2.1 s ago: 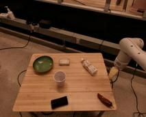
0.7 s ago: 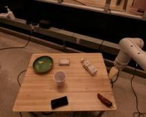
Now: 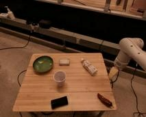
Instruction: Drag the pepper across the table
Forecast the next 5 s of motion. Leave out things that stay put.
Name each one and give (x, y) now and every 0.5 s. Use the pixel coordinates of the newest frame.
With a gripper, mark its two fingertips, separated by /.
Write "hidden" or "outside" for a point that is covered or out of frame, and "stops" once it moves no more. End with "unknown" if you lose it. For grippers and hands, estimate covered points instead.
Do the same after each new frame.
robot's right gripper: (111, 79)/(120, 71) (111, 79)/(119, 71) (108, 79)/(114, 69) (106, 80)/(112, 68) (108, 90)/(114, 77) (109, 92)/(115, 80) (108, 95)/(114, 81) (108, 102)/(114, 87) (109, 108)/(115, 93) (107, 109)/(114, 95) (107, 110)/(113, 95)

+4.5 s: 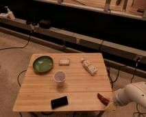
robot's right gripper: (107, 109)/(114, 95) (107, 110)/(113, 95) (105, 112)/(110, 97) (106, 111)/(112, 96) (106, 111)/(111, 96) (106, 110)/(110, 98) (107, 110)/(111, 98) (107, 109)/(111, 98) (107, 106)/(110, 99) (107, 106)/(110, 99) (107, 105)/(110, 98)

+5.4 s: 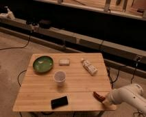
dark red chili pepper: (101, 98) (98, 93) (96, 89) (93, 85) (91, 83) (89, 82) (87, 80) (85, 79) (83, 78) (81, 76) (80, 75)
robot's right gripper: (104, 103)/(107, 96) (101, 98)/(103, 91) (98, 93)/(101, 86) (96, 89)/(98, 83) (94, 87)/(95, 80) (92, 85)/(93, 79) (91, 84)/(92, 77) (89, 82)/(90, 75) (86, 81)/(87, 74) (84, 79)/(85, 73) (83, 78)/(84, 72)

